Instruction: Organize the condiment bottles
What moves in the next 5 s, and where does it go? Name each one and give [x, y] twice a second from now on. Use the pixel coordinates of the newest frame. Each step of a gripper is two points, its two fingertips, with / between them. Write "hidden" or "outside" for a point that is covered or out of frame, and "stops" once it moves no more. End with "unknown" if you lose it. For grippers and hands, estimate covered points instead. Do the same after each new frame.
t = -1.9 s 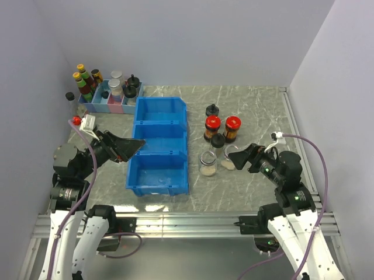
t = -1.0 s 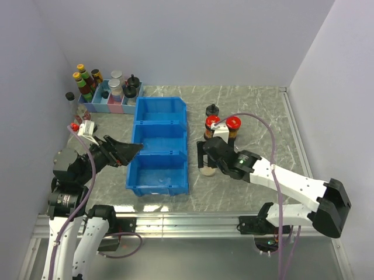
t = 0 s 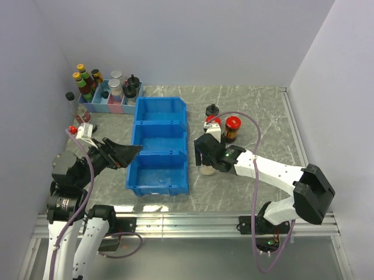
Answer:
clear jar with silver lid: [207, 163] [207, 163] [206, 164] [186, 167] [163, 169] [147, 172] [143, 174] stops
robot's left gripper: [128, 146]/[140, 146] [128, 147]/[140, 147] [128, 147]/[140, 147] [125, 147]/[138, 145] [124, 146]/[137, 145] [113, 142]/[126, 137] [112, 142]/[126, 137] [114, 143]/[127, 138] [121, 146]/[133, 141] [124, 146]/[135, 141] [124, 146]/[135, 141]
robot's right gripper: [200, 157]/[215, 156] [199, 157]/[214, 156] [202, 155]/[218, 153] [177, 164]/[192, 157] [154, 168]/[168, 158] [134, 174]/[147, 164] [132, 176]/[146, 164] [145, 169]/[162, 156] [204, 151]/[224, 151] [226, 153]/[246, 158] [224, 152]/[242, 154]

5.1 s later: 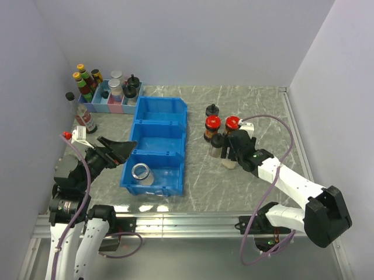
clear jar with silver lid: [230, 157] [230, 157] [223, 160] [196, 166] [171, 171] [167, 173] stops
robot's left gripper: [124, 146]/[135, 141] [124, 145]/[135, 140] [124, 145]/[136, 140] [125, 146]/[137, 141] [125, 147]/[136, 142] [124, 147]/[136, 142] [124, 147]/[135, 142] [117, 152]/[125, 145] [104, 159]/[104, 159] [106, 169]/[106, 169] [115, 168]/[115, 168]
robot's right gripper: [225, 151]/[241, 153] [225, 150]/[240, 151] [217, 156]/[232, 154] [185, 166]/[198, 159] [162, 170]/[175, 161] [158, 175]/[171, 166] [156, 170]/[173, 160] [189, 139]/[210, 139] [214, 141]/[234, 145] [210, 143]/[229, 145] [210, 144]/[228, 145]

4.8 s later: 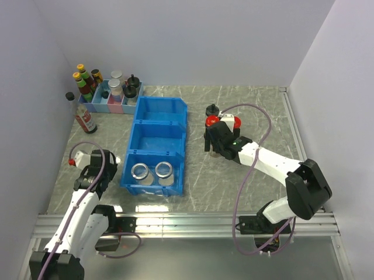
clear shaker with black lid: [217, 145] [217, 145] [217, 145] [217, 145] [209, 147] [181, 141] [153, 137] [143, 138] [146, 140] stops
robot's left gripper: [112, 167]/[112, 167] [116, 167]/[116, 167] [119, 167]/[119, 167] [125, 167]/[125, 167] [111, 166]/[120, 151] [105, 161]/[116, 145] [108, 158]/[119, 145] [109, 158]/[120, 146] stops
robot's right gripper: [210, 144]/[229, 145] [209, 142]/[227, 142] [209, 140]/[226, 141] [211, 141]/[225, 141] [207, 145]/[221, 144] [172, 131]/[187, 126] [139, 134]/[152, 127] [136, 138]/[148, 131] [139, 140]/[152, 134] [138, 142]/[155, 133] [154, 115]/[175, 109]

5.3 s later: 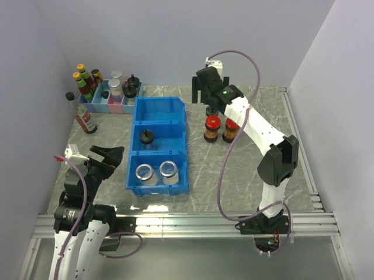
clear shaker with black lid: [212, 114] [212, 114] [212, 114] [212, 114] [198, 120] [184, 126] [169, 135] [164, 138] stops
robot's right gripper: [197, 97]/[217, 97] [205, 103]/[223, 102] [203, 114]/[221, 112] [206, 114]/[218, 113] [207, 97]/[220, 97] [177, 119]/[191, 115] [163, 136]/[176, 130] [157, 140]/[169, 135] [155, 138]/[169, 132] [156, 128]/[175, 122] [201, 114]/[220, 112]

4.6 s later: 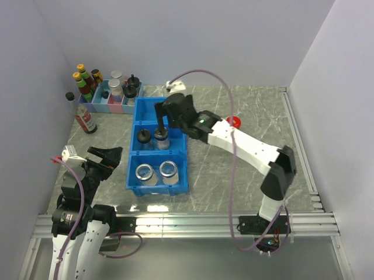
sauce jar with red lid: hidden [212, 128] [212, 128] [212, 129] [204, 122] [185, 108] [169, 109] [154, 107] [152, 110] [150, 113] [150, 113]
robot's right gripper: [162, 119]/[182, 114] [206, 115]/[225, 113] [203, 122]/[220, 119] [204, 126]/[218, 123] [200, 127]/[214, 124] [179, 91]/[194, 89] [162, 109]/[176, 106] [149, 104]/[162, 100] [144, 111]/[156, 107] [139, 106]/[155, 100] [158, 88]/[177, 85]

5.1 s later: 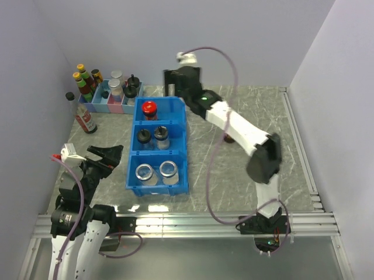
sauce jar with red lid: [231, 129] [231, 129] [231, 129] [230, 130] [211, 110] [182, 104] [168, 110] stops
robot's left gripper: [110, 157]/[121, 146] [110, 157]/[121, 146] [110, 159]/[121, 148] [110, 159]/[121, 148] [110, 159]/[121, 148] [110, 159]/[121, 148] [110, 159]/[121, 149] [111, 160]/[122, 149] [111, 160]/[122, 149] [109, 154]/[122, 144] [114, 146]/[128, 138]
robot's right gripper: [168, 85]/[188, 83] [225, 117]/[243, 119] [224, 123]/[242, 126] [225, 124]/[239, 126] [211, 105]/[225, 108] [175, 99]/[189, 99] [160, 107]/[173, 105] [160, 111]/[174, 108] [158, 104]/[176, 101] [191, 98]/[212, 97] [221, 150]/[237, 147]

